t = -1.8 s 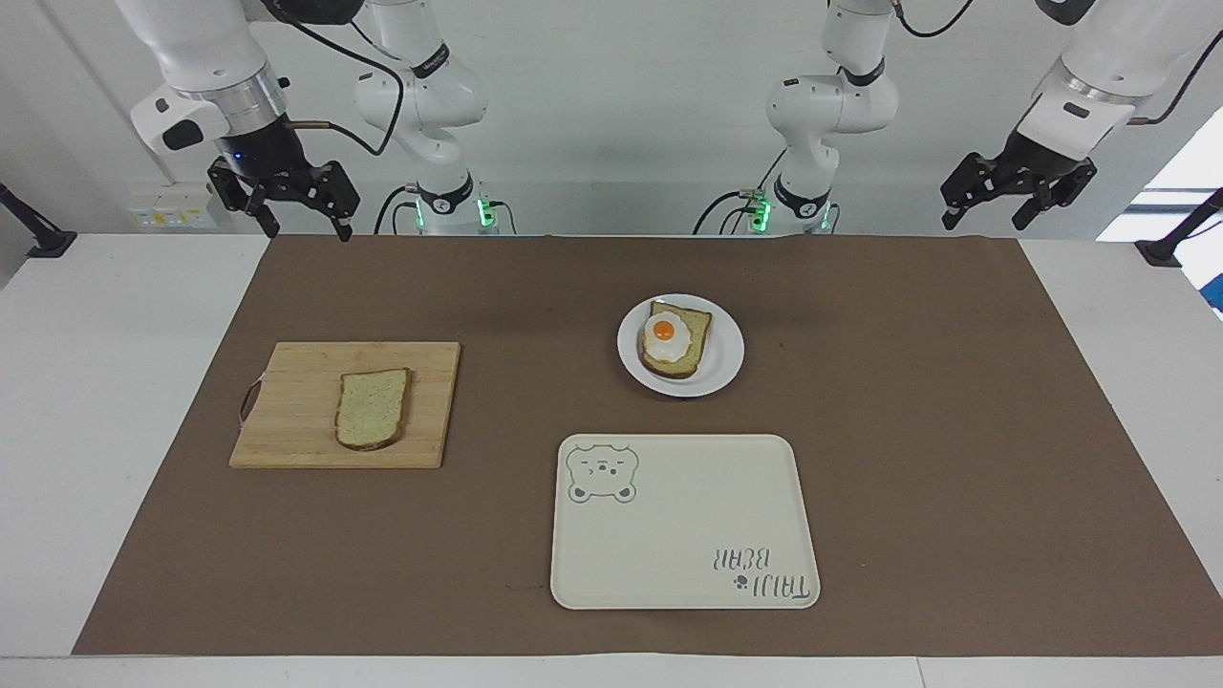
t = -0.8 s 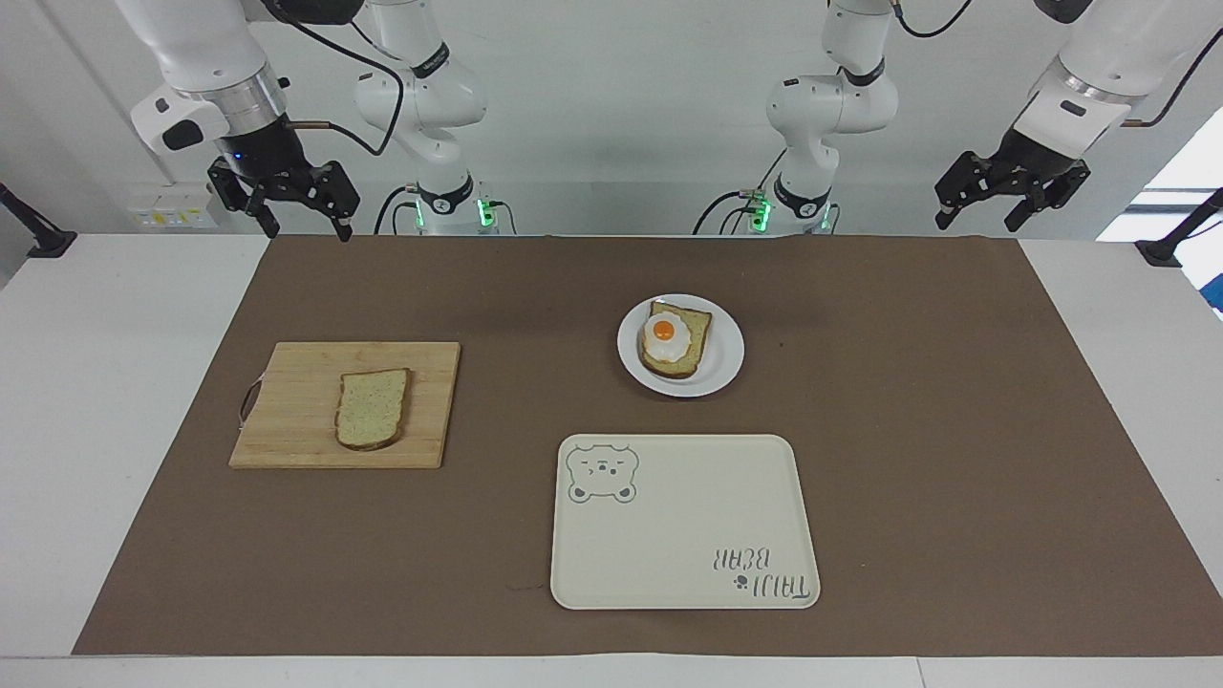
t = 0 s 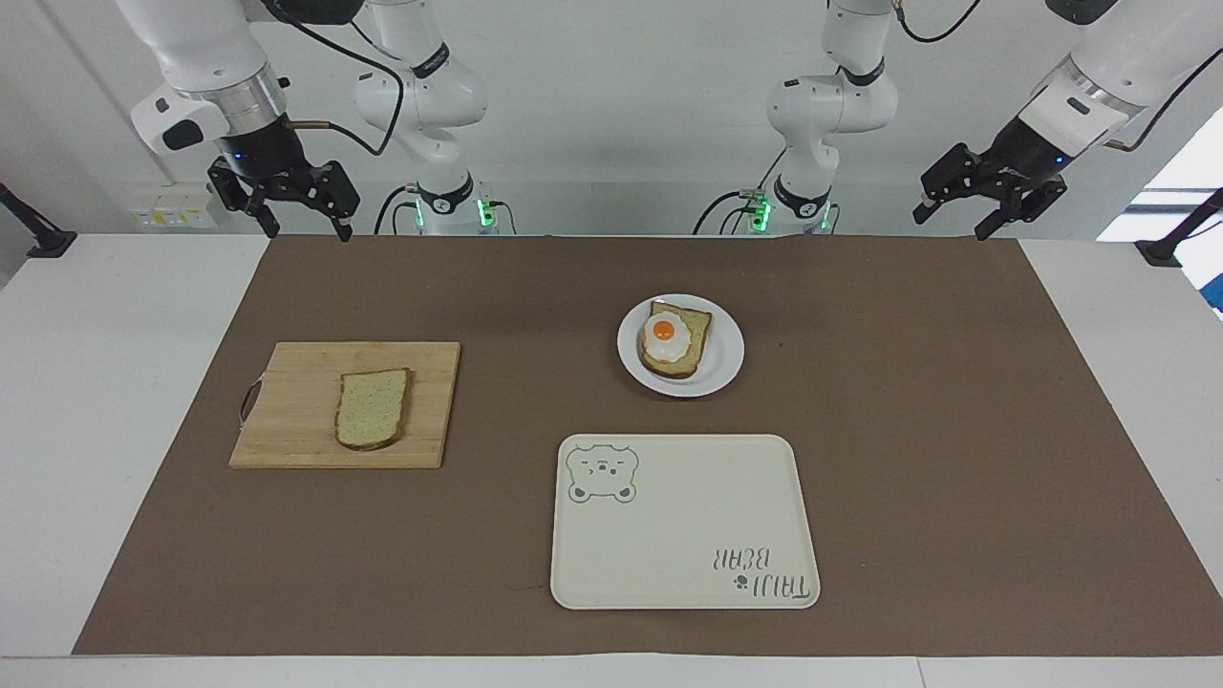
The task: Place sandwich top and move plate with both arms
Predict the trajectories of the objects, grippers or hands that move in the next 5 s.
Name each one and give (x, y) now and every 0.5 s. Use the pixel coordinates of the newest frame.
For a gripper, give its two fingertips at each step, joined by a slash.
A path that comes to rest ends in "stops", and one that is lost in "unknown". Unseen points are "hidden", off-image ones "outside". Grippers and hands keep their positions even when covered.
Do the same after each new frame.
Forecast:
robot's left gripper: (919, 219)/(976, 234) (898, 231)/(950, 251) (903, 233)/(957, 252) (906, 234)/(961, 252) (905, 234)/(960, 252) (905, 234)/(961, 251) (914, 237)/(973, 251) stops

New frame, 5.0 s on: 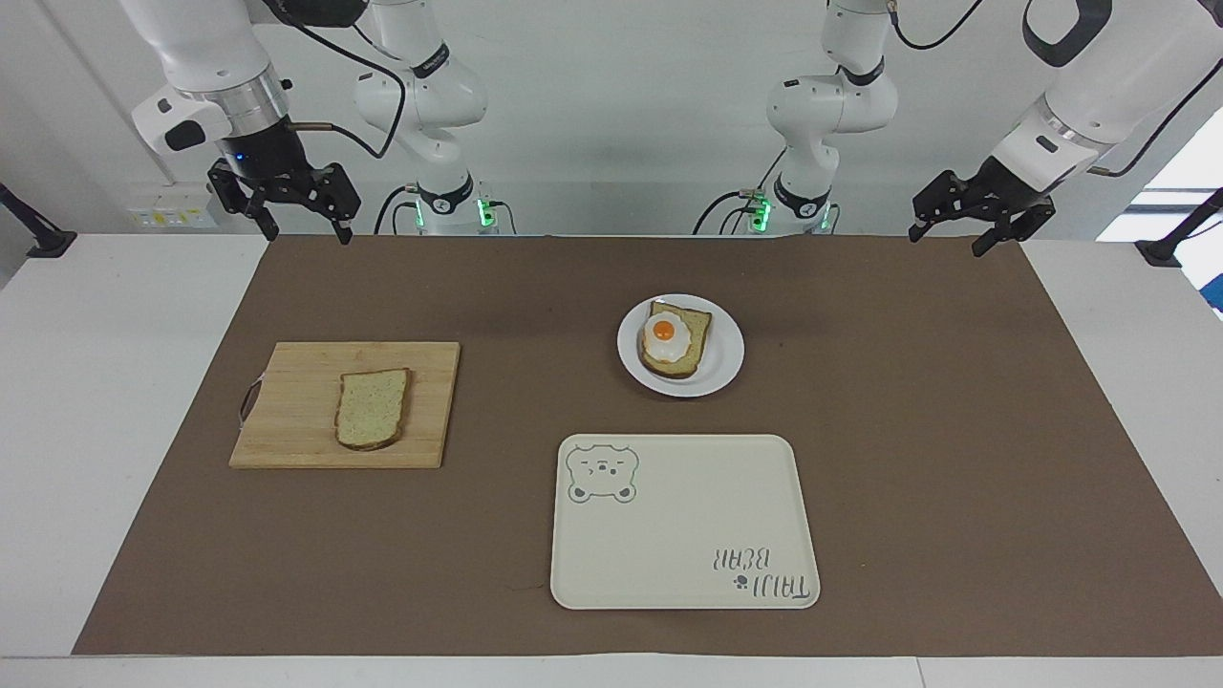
robot's right gripper: (278, 237)/(346, 241) (283, 285)/(351, 285) (295, 367)/(359, 359) (306, 410)/(364, 397) (316, 432)/(366, 416) (321, 431)/(370, 414) (327, 421)/(375, 403) (339, 419)/(369, 408) (344, 416)/(354, 413) (352, 413)/(356, 412) (369, 398)/(373, 397)

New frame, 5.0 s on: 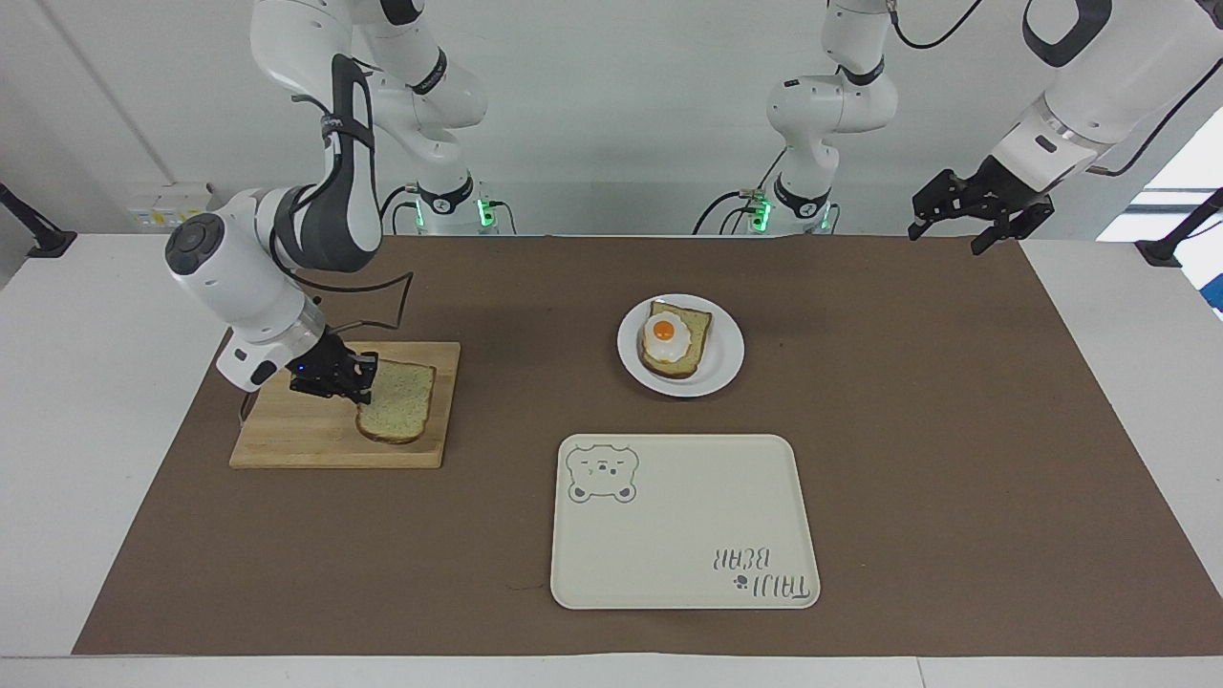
plain bread slice: (396, 399) (433, 386) (498, 370) (565, 354) (627, 336) (662, 324) (682, 319) (682, 328) stops
robot's left gripper: (915, 235)/(973, 248) (903, 236)/(959, 252) (878, 257)/(926, 278) (862, 269)/(904, 295) (845, 278)/(878, 307) (813, 302)/(837, 334) (778, 321)/(798, 353) (759, 333)/(777, 363) (736, 335)/(753, 363) (727, 329)/(744, 357) (722, 337)/(731, 351)
robot's right gripper: (369, 398)/(373, 397) (397, 386)/(401, 385) (476, 367)/(479, 366) (541, 352)/(545, 351) (598, 332)/(601, 332) (641, 315)/(645, 315) (657, 316)/(660, 315) (655, 325)/(658, 324) (656, 332)/(660, 331) (644, 335)/(671, 327) (632, 334)/(681, 320)

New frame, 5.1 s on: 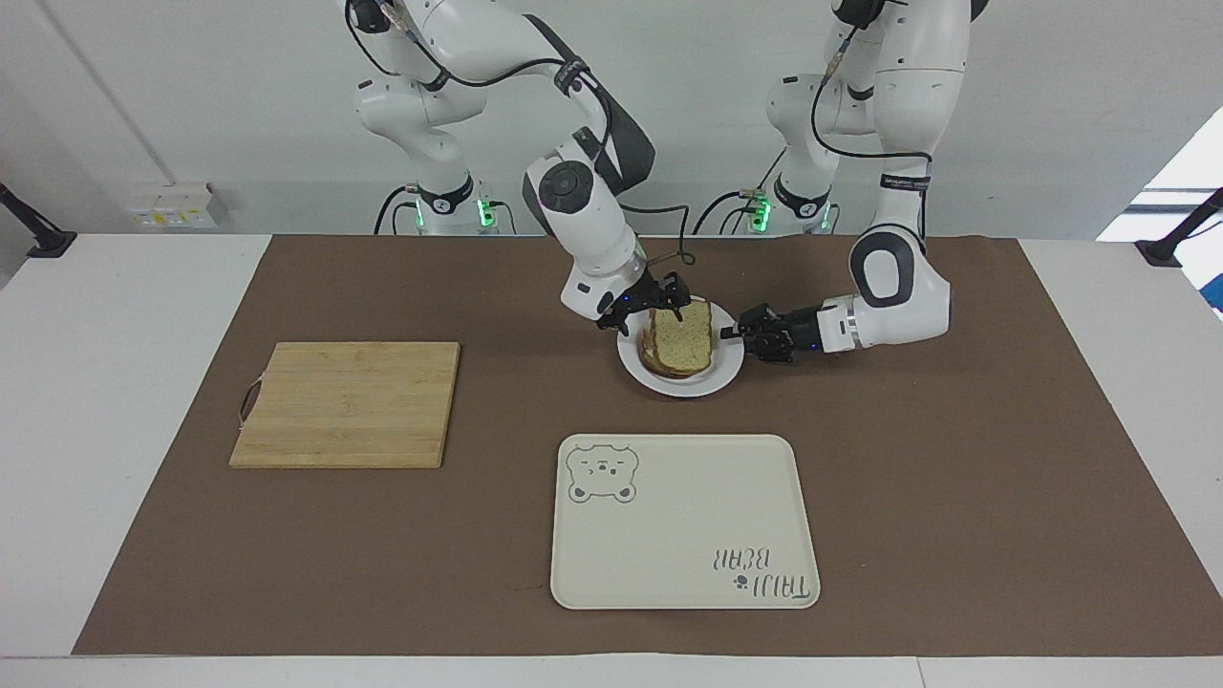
plain bread slice: (682, 336) (682, 336) (675, 325) (675, 325) (678, 324) (693, 331) (701, 340) (707, 382) (707, 423) (703, 447) (694, 461)
white round plate: (680, 346) (680, 346) (675, 342) (675, 342) (678, 341) (694, 348) (703, 357) (709, 399) (709, 440) (706, 465) (698, 478)
bread slice with fried egg: (675, 340) (675, 340) (669, 334) (669, 334) (672, 334) (686, 340) (693, 349) (699, 391) (699, 432) (696, 456) (689, 470)
robot's left gripper: (721, 336)/(731, 351) (719, 340)/(723, 346) (721, 343)/(722, 344) (721, 342)/(722, 343) (726, 339)/(727, 340) (747, 344)/(747, 345) (759, 368)/(760, 369) (766, 401)/(767, 402) (766, 430)/(767, 431) (761, 452)/(762, 453) (749, 467)/(749, 468)
robot's right gripper: (627, 332)/(676, 318) (583, 323)/(637, 309) (523, 324)/(582, 315) (485, 316)/(547, 310) (399, 267)/(463, 270) (322, 239)/(385, 246) (292, 217)/(358, 225) (293, 216)/(359, 223) (276, 214)/(343, 221) stops

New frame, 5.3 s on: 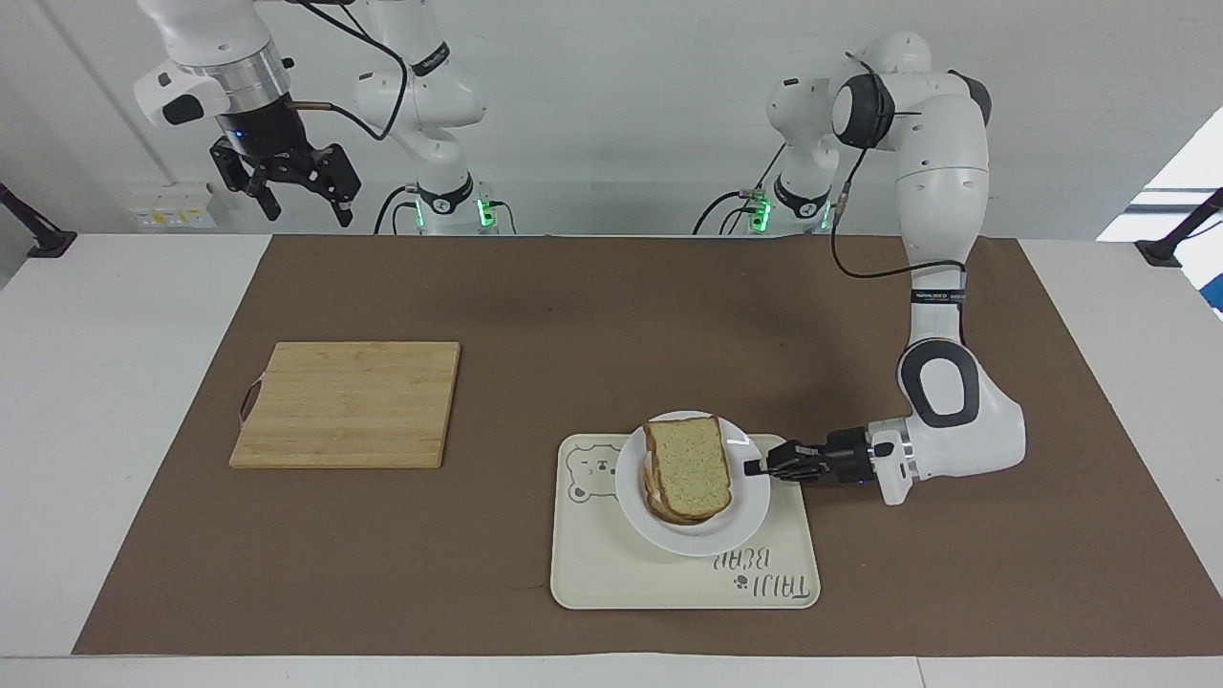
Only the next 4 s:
plain bread slice: (688, 466) (684, 486) stops
robot's left gripper: (743, 480)/(743, 481) (742, 488)/(743, 489) (740, 488)/(746, 494) (753, 475)/(772, 488) (786, 453)/(818, 466) (844, 428)/(895, 441) (886, 377)/(946, 385) (902, 308)/(964, 311) (910, 248)/(974, 250)

